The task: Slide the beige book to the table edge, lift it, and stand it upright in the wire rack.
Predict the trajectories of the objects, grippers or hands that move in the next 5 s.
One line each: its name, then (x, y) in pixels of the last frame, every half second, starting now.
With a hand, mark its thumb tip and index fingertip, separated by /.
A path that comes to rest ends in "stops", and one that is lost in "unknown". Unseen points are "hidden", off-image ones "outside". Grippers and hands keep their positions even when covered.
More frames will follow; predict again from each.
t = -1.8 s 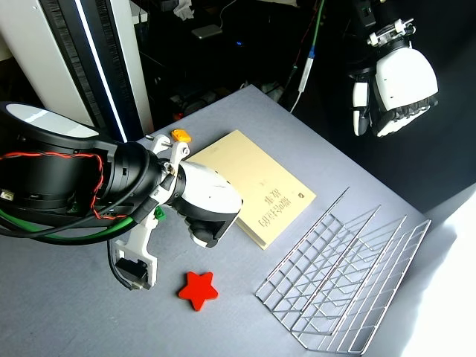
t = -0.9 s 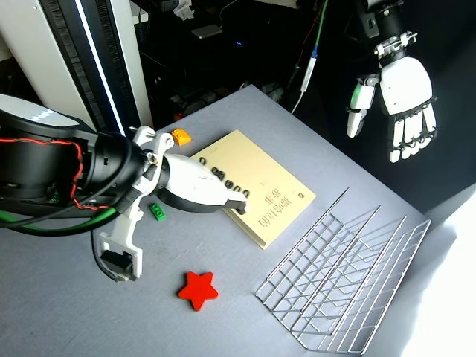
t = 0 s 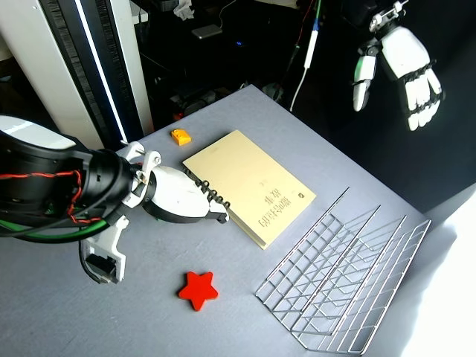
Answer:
beige book: (249, 185) (255, 181) (270, 171) (286, 161) (293, 155) (299, 148) (306, 141) (309, 138) (311, 135) stops
left robot hand: (173, 187)/(202, 193) (196, 187)/(220, 193) (219, 178)/(240, 183) (242, 168)/(260, 173) (251, 160)/(268, 164) (260, 151)/(277, 155) (269, 143)/(285, 146) (270, 136)/(286, 138) (271, 131)/(286, 133) (270, 131)/(286, 134) (266, 139)/(282, 142)
right robot hand: (358, 109)/(413, 129) (367, 101)/(430, 115) (373, 100)/(426, 111) (379, 98)/(422, 107) (372, 101)/(402, 111) (365, 104)/(382, 116) (358, 106)/(362, 120) (367, 106)/(361, 117) (374, 106)/(360, 116) (373, 110)/(360, 119) (374, 112)/(361, 120)

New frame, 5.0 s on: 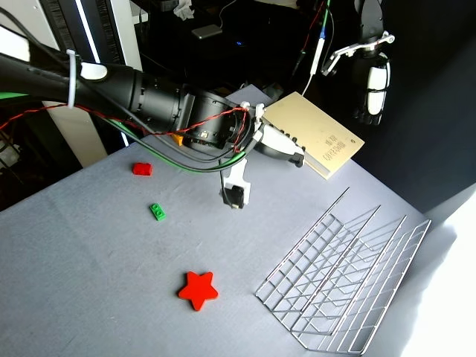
left robot hand: (266, 139)/(282, 142) (269, 137)/(285, 141) (272, 134)/(289, 137) (275, 129)/(291, 133) (276, 127)/(292, 131) (275, 131)/(291, 134) (271, 139)/(289, 143) (263, 147)/(282, 152) (260, 165)/(285, 175) (231, 193)/(262, 205) (214, 208)/(246, 225)
right robot hand: (374, 112)/(361, 120) (375, 113)/(362, 121) (376, 113)/(363, 121) (378, 112)/(364, 120) (379, 112)/(364, 120) (376, 115)/(363, 123) (368, 122)/(359, 130) (357, 130)/(355, 138) (350, 133)/(352, 140) (347, 135)/(350, 140) (342, 134)/(348, 141)

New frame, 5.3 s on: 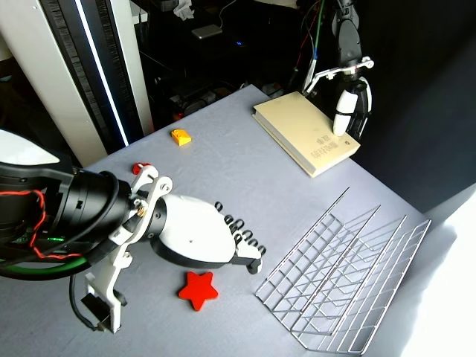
beige book: (306, 133) (308, 133) (325, 131) (346, 128) (380, 120) (415, 109) (423, 106) (431, 103) (442, 94) (448, 90) (443, 100)
left robot hand: (205, 217)/(237, 237) (206, 211)/(239, 230) (192, 228)/(228, 248) (152, 260)/(200, 291) (137, 270)/(191, 310) (144, 265)/(198, 309) (147, 266)/(202, 311) (151, 268)/(205, 313) (153, 268)/(207, 314) (155, 267)/(210, 315) (159, 265)/(216, 320)
right robot hand: (338, 134)/(347, 141) (342, 134)/(350, 142) (361, 129)/(369, 137) (385, 119)/(394, 127) (421, 95)/(432, 107) (458, 67)/(469, 85) (463, 59)/(472, 80) (469, 51)/(475, 74) (471, 27)/(475, 60) (473, 8)/(475, 51) (475, 11)/(475, 62)

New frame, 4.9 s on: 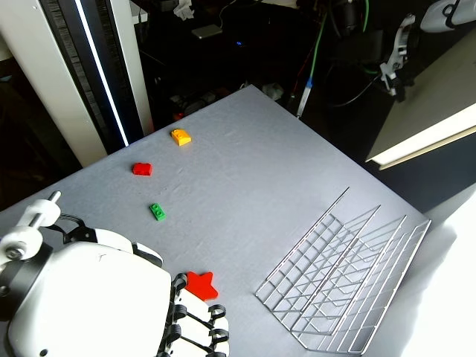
beige book: (443, 97) (446, 115) (434, 131) (425, 148) (417, 165) (410, 181) (409, 194) (408, 197) (400, 200) (395, 204) (393, 207)
left robot hand: (159, 264)/(214, 314) (161, 271)/(225, 344) (159, 275)/(223, 349) (157, 277)/(221, 351) (155, 277)/(219, 353) (154, 278)/(217, 354) (156, 277)/(220, 353) (166, 270)/(228, 335) (170, 267)/(232, 327) stops
right robot hand: (475, 11)/(475, 60) (475, 11)/(475, 74) (475, 24)/(475, 87) (467, 46)/(472, 103) (456, 71)/(468, 120) (447, 95)/(464, 137) (441, 113)/(458, 152) (439, 118)/(456, 156) (430, 124)/(451, 160) (423, 129)/(447, 164) (421, 132)/(446, 167)

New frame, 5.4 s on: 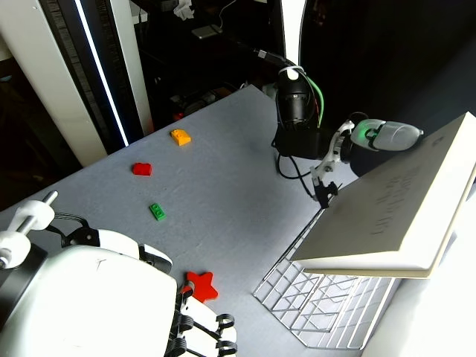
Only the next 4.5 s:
beige book: (391, 210) (390, 213) (387, 215) (379, 215) (366, 213) (353, 211) (346, 210) (345, 209) stops
left robot hand: (168, 268)/(228, 329) (168, 268)/(228, 328) (169, 267)/(227, 328) (169, 266)/(226, 328) (168, 266)/(225, 328) (166, 267)/(223, 329) (165, 268)/(221, 330) (163, 268)/(218, 331) (154, 276)/(185, 323) (137, 285)/(175, 324)
right robot hand: (419, 135)/(444, 170) (414, 141)/(441, 174) (408, 145)/(437, 178) (409, 139)/(439, 173) (418, 118)/(454, 159) (428, 96)/(468, 144) (443, 59)/(474, 111) (463, 11)/(475, 66) (378, 40)/(414, 78) (340, 76)/(358, 89)

